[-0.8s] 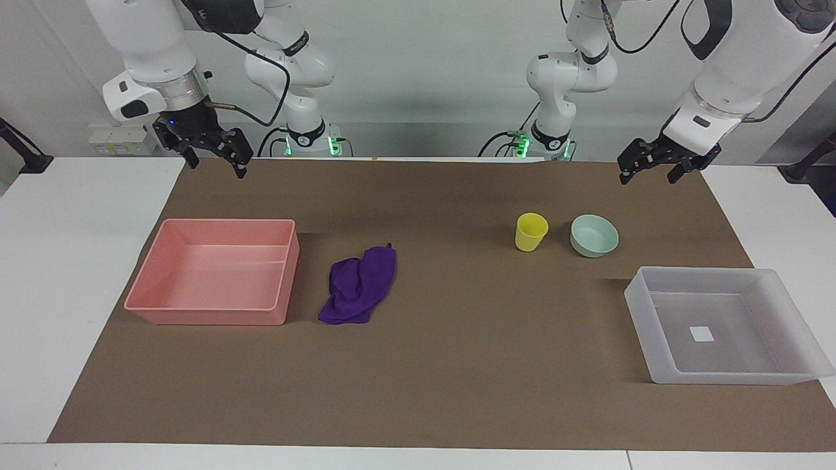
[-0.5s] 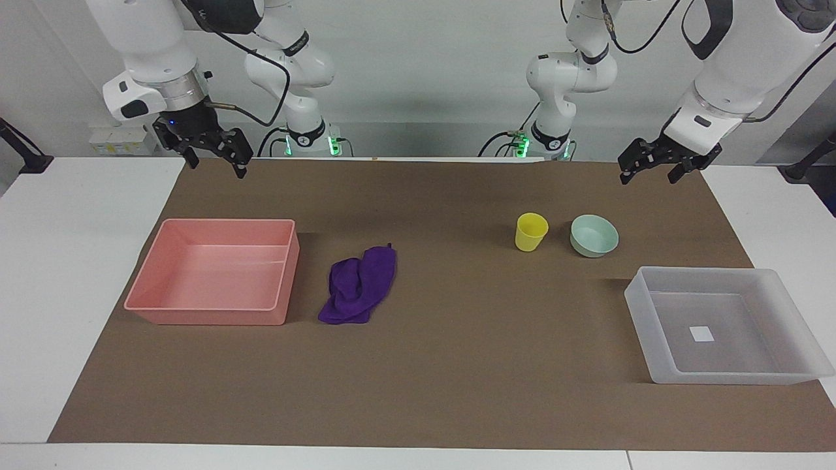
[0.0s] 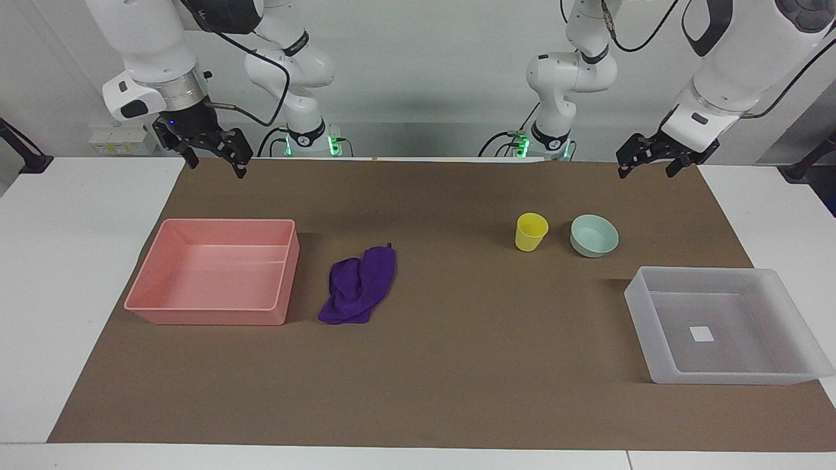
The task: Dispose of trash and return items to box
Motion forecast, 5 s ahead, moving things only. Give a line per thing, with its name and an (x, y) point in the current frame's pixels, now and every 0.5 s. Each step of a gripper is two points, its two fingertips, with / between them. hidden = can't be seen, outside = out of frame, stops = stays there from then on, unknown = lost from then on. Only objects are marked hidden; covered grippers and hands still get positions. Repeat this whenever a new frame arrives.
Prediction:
purple cloth: (359, 285) (359, 285) (359, 285) (359, 285) (359, 285) (359, 286) (358, 288) (347, 289) (302, 273) (259, 254) (225, 247)
pale green bowl: (594, 235) (594, 235) (594, 235) (594, 235) (592, 231) (607, 224) (639, 228) (686, 257) (703, 288) (710, 304) (704, 315)
robot's left gripper: (624, 173)/(668, 172) (605, 196)/(644, 194) (613, 213)/(647, 211) (592, 233)/(622, 231) (605, 234)/(610, 234) (623, 223)/(624, 223) (657, 222)/(658, 222) (707, 258)/(708, 258) (724, 287)/(725, 287) (724, 299)/(725, 299) (721, 310)/(722, 309)
robot's right gripper: (196, 165)/(241, 174) (190, 169)/(234, 178) (200, 206)/(244, 214) (245, 264)/(287, 270) (300, 285)/(340, 289) (334, 292)/(371, 298) (339, 298)/(369, 301) (346, 297)/(348, 298) (295, 262)/(297, 263) (244, 239)/(246, 240) (211, 233)/(213, 234)

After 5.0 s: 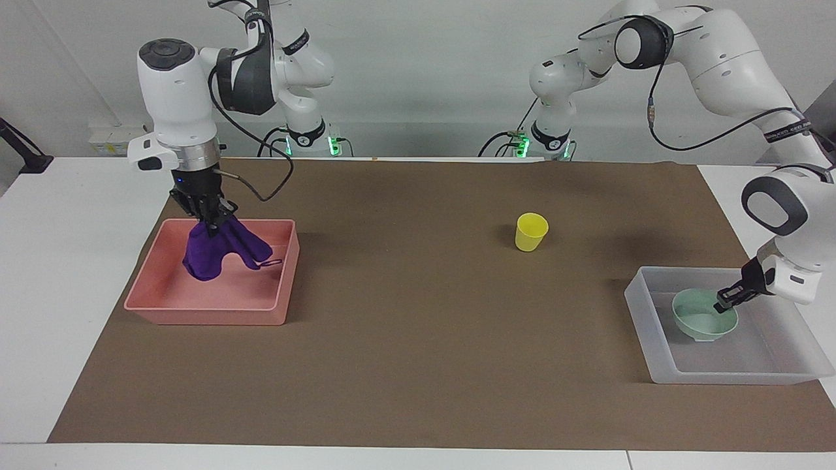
purple cloth: (225, 247) (232, 253) (245, 274) stops
yellow cup: (530, 231) (530, 231) (530, 231) (530, 231) (530, 231) (531, 230) (559, 228) (663, 246) (696, 293) (698, 313) (699, 312)
robot's left gripper: (721, 309)/(722, 309) (716, 322)/(727, 319) (691, 278)/(727, 272) (584, 210)/(621, 211) (537, 226)/(571, 229) (542, 230)/(550, 231) (559, 230)/(561, 230) (681, 232)/(682, 232) (713, 297)/(715, 296) (707, 302)/(713, 300) (723, 292)/(751, 281)
robot's right gripper: (211, 233)/(213, 234) (220, 242)/(222, 242) (210, 237)/(234, 246) (199, 190)/(237, 203) (203, 167)/(246, 176) (216, 167)/(260, 174) stops

